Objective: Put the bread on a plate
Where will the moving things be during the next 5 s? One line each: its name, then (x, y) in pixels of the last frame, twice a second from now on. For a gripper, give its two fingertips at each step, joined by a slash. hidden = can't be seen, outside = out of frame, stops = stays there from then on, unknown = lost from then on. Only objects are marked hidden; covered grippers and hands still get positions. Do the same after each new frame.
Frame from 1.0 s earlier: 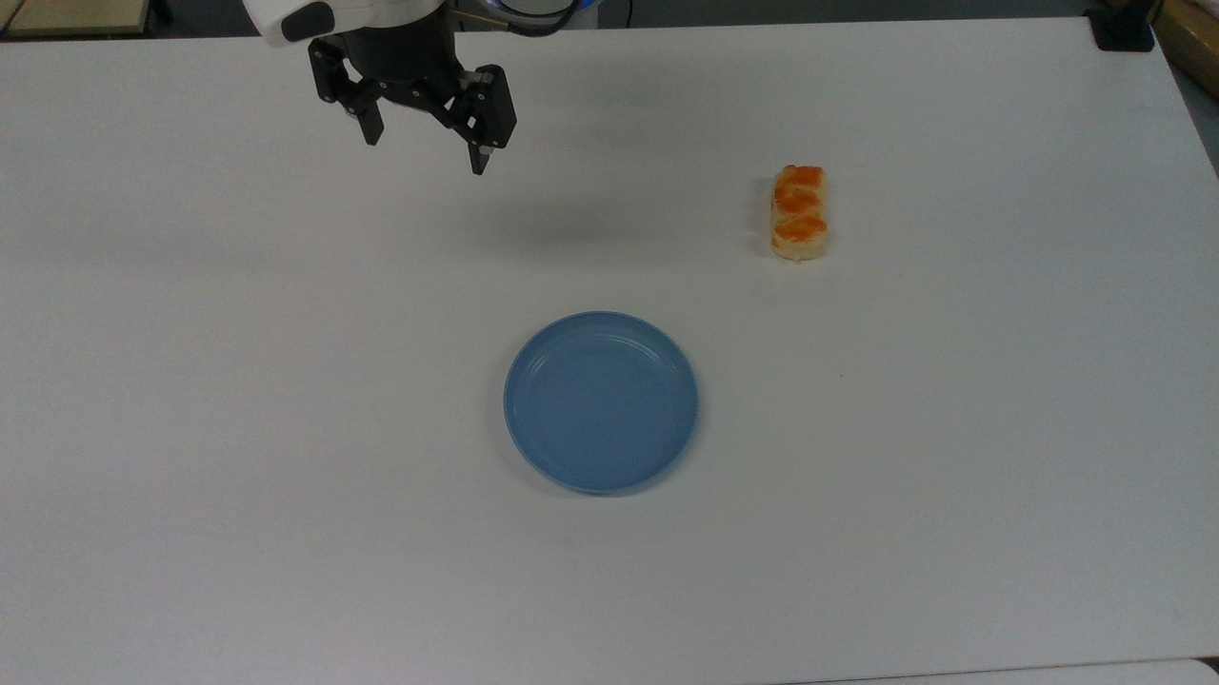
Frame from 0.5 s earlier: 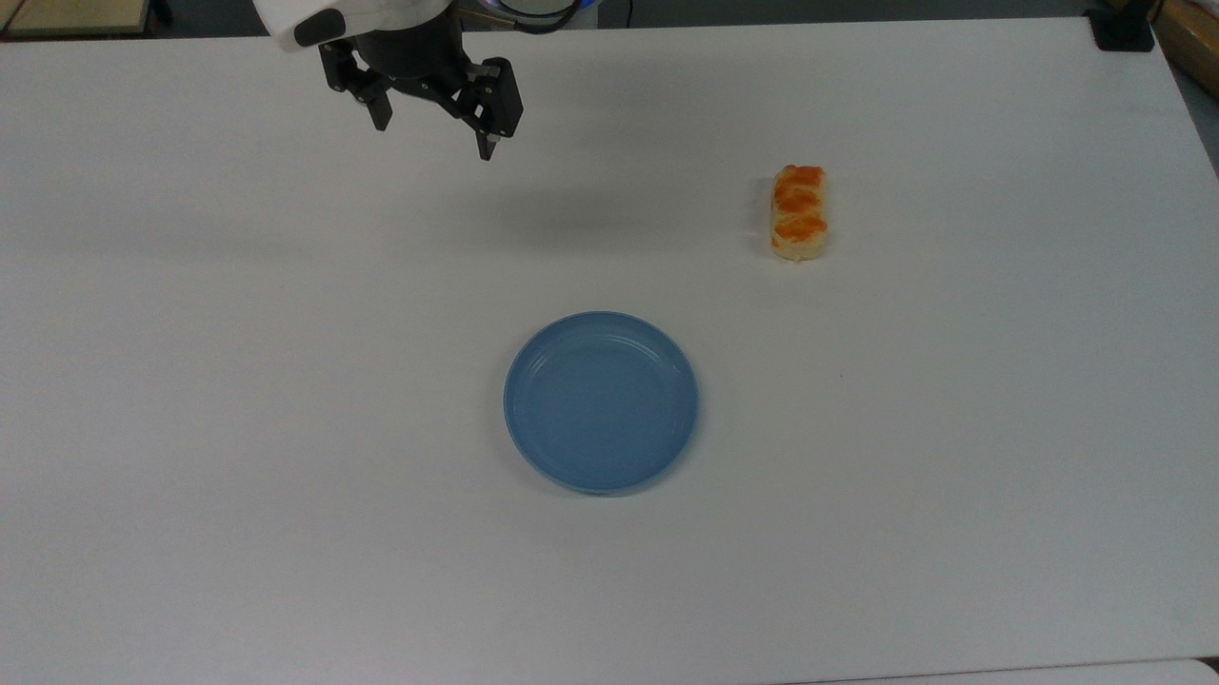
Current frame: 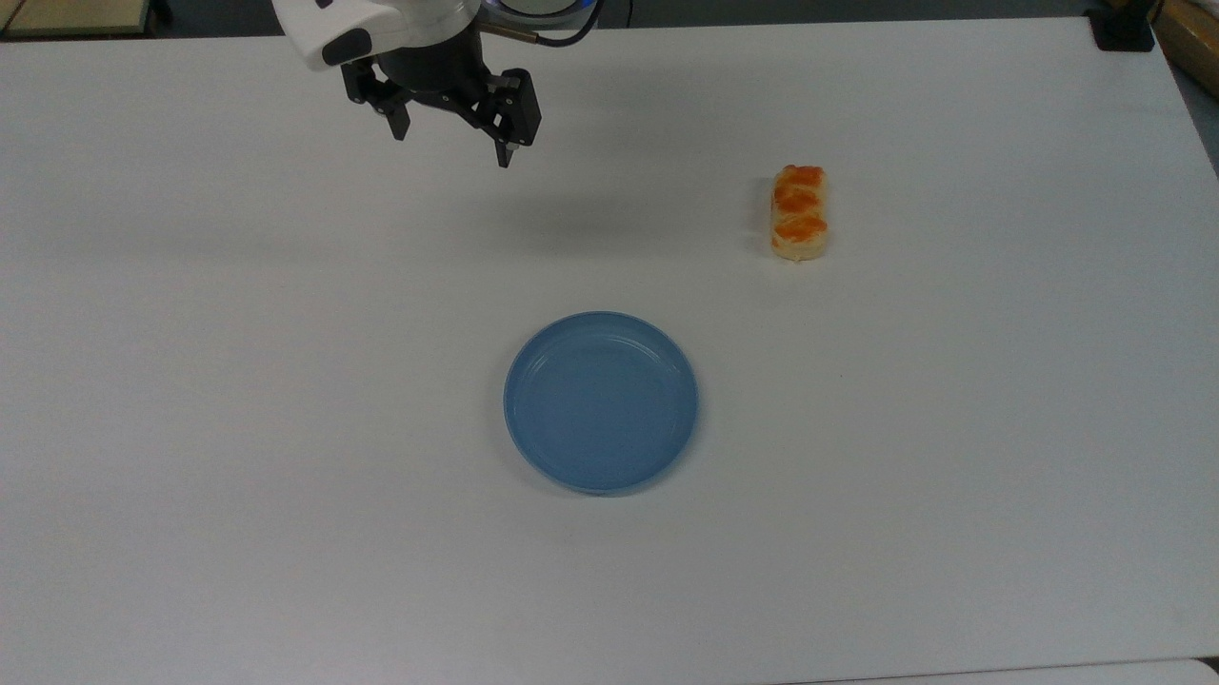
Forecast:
bread roll: (800, 211) (800, 211) (800, 211) (800, 211) (801, 208) (806, 201) (808, 187) (795, 156) (712, 136) (612, 201) (570, 302)
gripper: (404, 132)/(498, 156) (453, 150)/(548, 169) (594, 162)/(687, 178) (732, 207)/(817, 225) (788, 218)/(864, 233) (787, 210)/(855, 223) (804, 215)/(823, 218) (802, 172)/(809, 173) (722, 143)/(733, 144) (539, 201)/(554, 204) (522, 327)/(541, 333)

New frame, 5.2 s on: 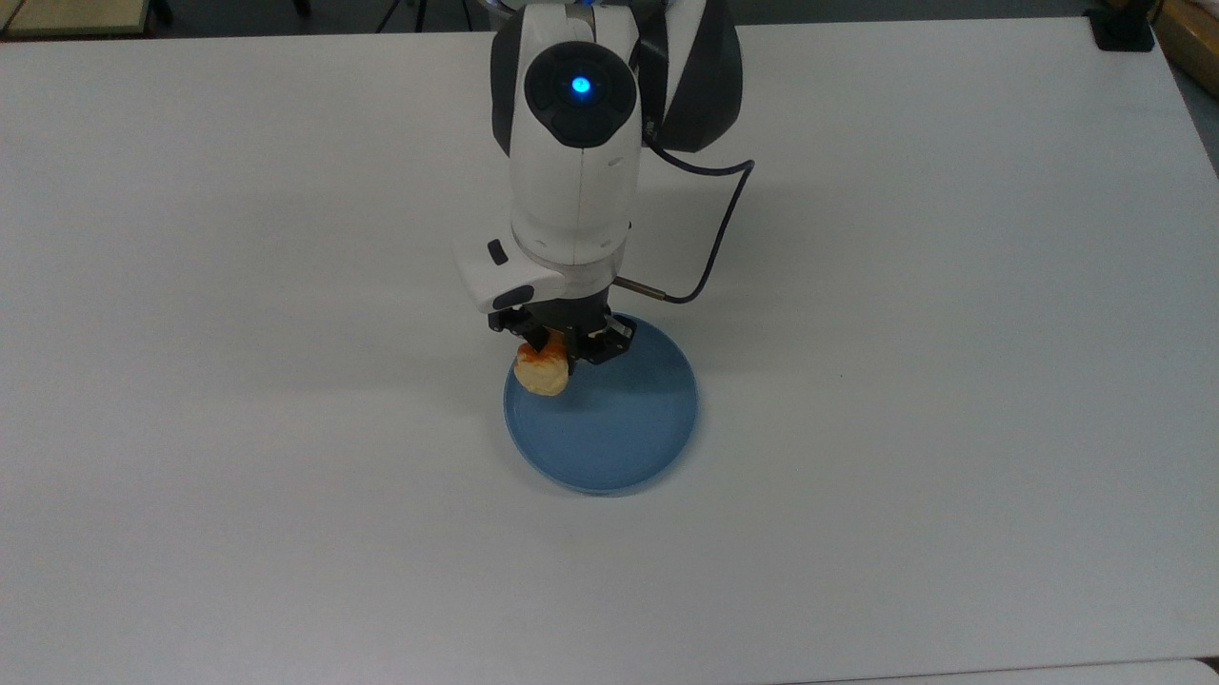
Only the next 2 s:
bread roll: (552, 344) (587, 384) stops
gripper: (545, 358)/(567, 366) (566, 380)/(617, 402) (545, 340)/(629, 376) (437, 182)/(536, 206) (367, 158)/(467, 175)

